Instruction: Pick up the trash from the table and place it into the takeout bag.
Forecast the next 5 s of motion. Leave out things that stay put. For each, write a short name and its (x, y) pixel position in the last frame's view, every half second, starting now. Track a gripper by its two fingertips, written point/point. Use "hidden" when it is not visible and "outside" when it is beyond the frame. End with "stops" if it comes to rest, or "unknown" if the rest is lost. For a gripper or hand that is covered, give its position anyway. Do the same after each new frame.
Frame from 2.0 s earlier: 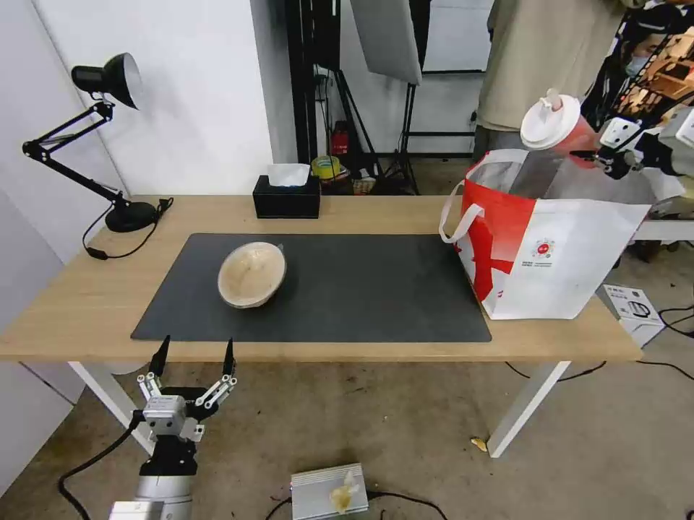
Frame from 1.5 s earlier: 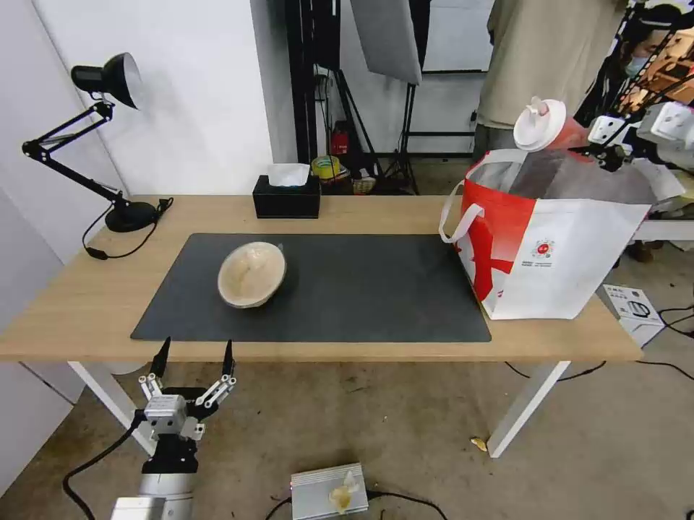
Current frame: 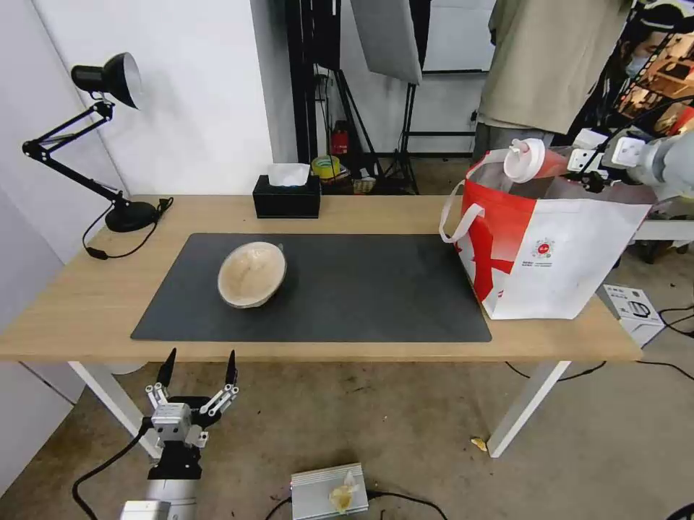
red drink cup with white lid: (538, 161) (527, 182) (518, 199) hidden hidden hidden hidden hidden hidden hidden hidden
robot's left gripper: (173, 353)/(234, 354) (174, 354)/(235, 355) (172, 352)/(233, 353) (167, 346)/(230, 348) (170, 338)/(235, 342) (161, 338)/(229, 340) (158, 340)/(228, 342) (154, 346)/(225, 347) (156, 349)/(227, 348) (164, 346)/(234, 348) (167, 344)/(236, 348)
robot's right gripper: (566, 169)/(565, 172) (566, 158)/(557, 182) (575, 145)/(557, 191) (580, 126)/(552, 174) (538, 120)/(491, 157) (497, 129)/(443, 151) (484, 173)/(431, 192) (489, 220)/(435, 240) (489, 264)/(433, 285) (502, 305)/(448, 327) (500, 323)/(446, 345)

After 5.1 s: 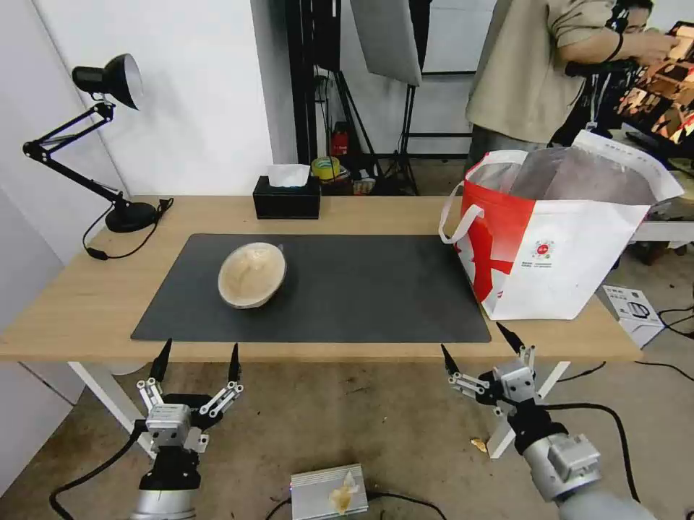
robot's left gripper: (168, 344)/(236, 348) (172, 344)/(241, 348) (175, 343)/(243, 347) (178, 343)/(245, 348) (180, 329)/(245, 339) (184, 288)/(244, 302) (207, 266)/(260, 287) (241, 273)/(287, 299) (242, 266)/(282, 299) (227, 259)/(265, 294) (219, 262)/(255, 297)
robot's right gripper: (500, 324)/(445, 345) (494, 328)/(438, 350) (487, 328)/(432, 352) stops

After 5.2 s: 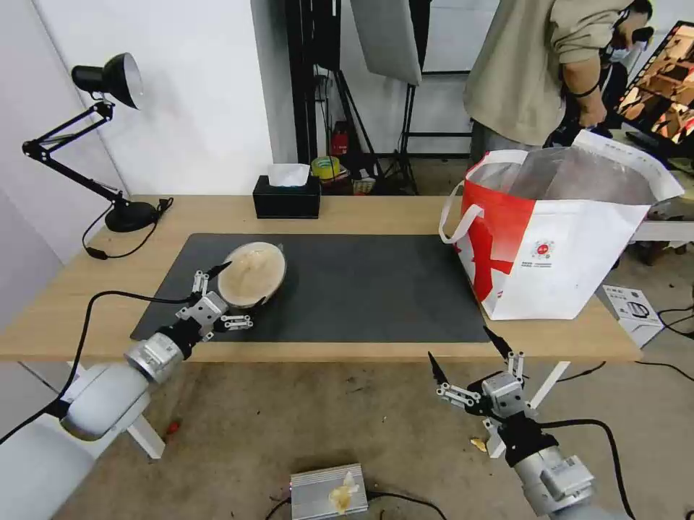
beige paper bowl: (252, 275) (252, 275) (252, 275) (252, 275) (252, 273) (254, 271) (254, 271) (249, 268) (243, 264) (246, 264) (246, 249)
robot's left gripper: (228, 263)/(264, 299) (246, 264)/(280, 301) (255, 266)/(285, 303) (250, 269)/(279, 305) (250, 270)/(278, 304) (250, 271)/(277, 304) (242, 270)/(270, 303) (245, 272)/(267, 298) (254, 282)/(261, 290) (257, 286)/(258, 287) (260, 277)/(261, 279)

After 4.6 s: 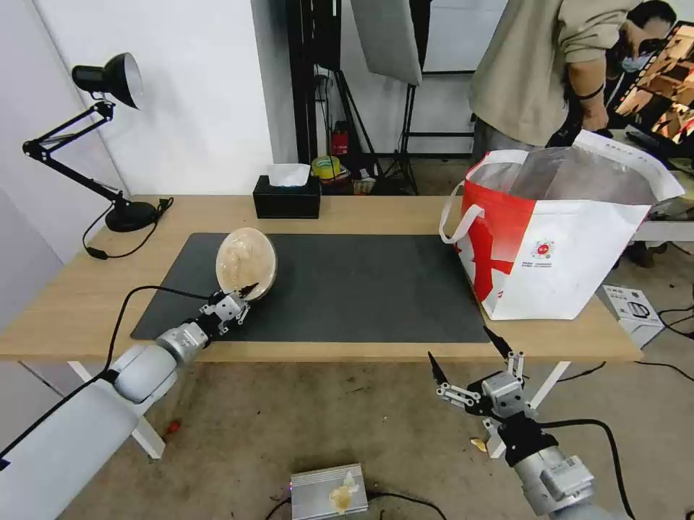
beige paper bowl: (246, 264) (245, 245) (257, 214) (278, 177) (306, 138) (375, 109) (441, 90) (484, 96) (504, 114) (517, 131) (504, 139)
robot's left gripper: (257, 286)/(258, 287) (261, 272)/(262, 274) (252, 253)/(254, 255) (268, 214)/(270, 216) (317, 175)/(318, 177) (378, 132)/(379, 135) (440, 127)/(441, 130) (480, 135)/(480, 138) (496, 153)/(496, 155) (505, 164)/(504, 166) (490, 168)/(490, 170)

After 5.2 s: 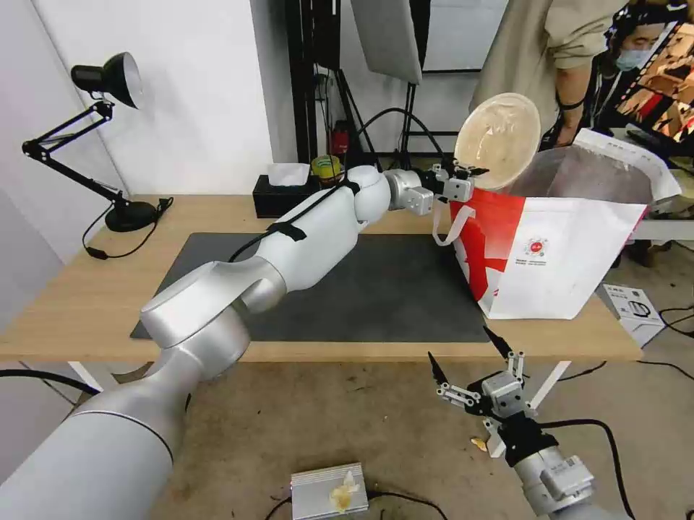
beige paper bowl: (497, 142) (493, 155) (498, 158) (510, 166) (524, 179) (523, 178) (521, 182) (518, 188) (516, 192) (510, 196) (507, 198)
robot's left gripper: (486, 171)/(485, 173) (482, 183)/(481, 185) (485, 189)/(485, 191) (488, 176)/(483, 197) (488, 171)/(481, 200) (488, 162)/(481, 196) (481, 147)/(477, 182) (474, 128)/(477, 163) (469, 95)/(480, 131) (463, 84)/(480, 118) (452, 64)/(485, 91)

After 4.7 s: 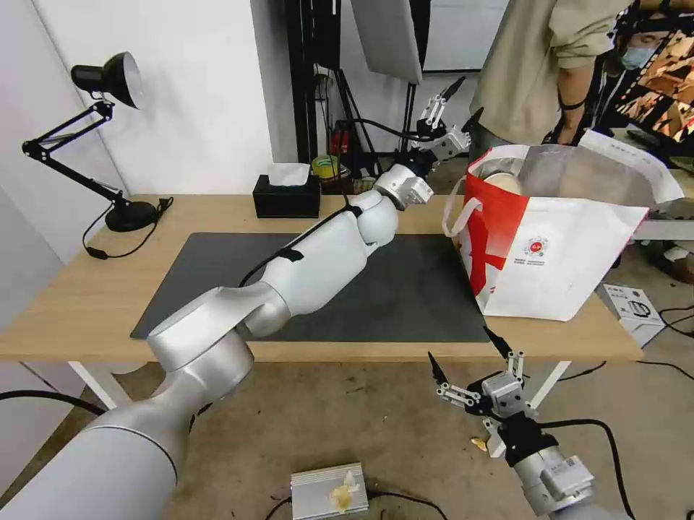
robot's left gripper: (459, 78)/(481, 111) (443, 53)/(479, 77) (367, 53)/(403, 73) (270, 98)/(308, 112) (197, 166)/(254, 180) (187, 241)/(244, 244) (193, 289)/(251, 290) (203, 325)/(262, 334) (205, 347)/(265, 356) (200, 347)/(261, 357) unknown

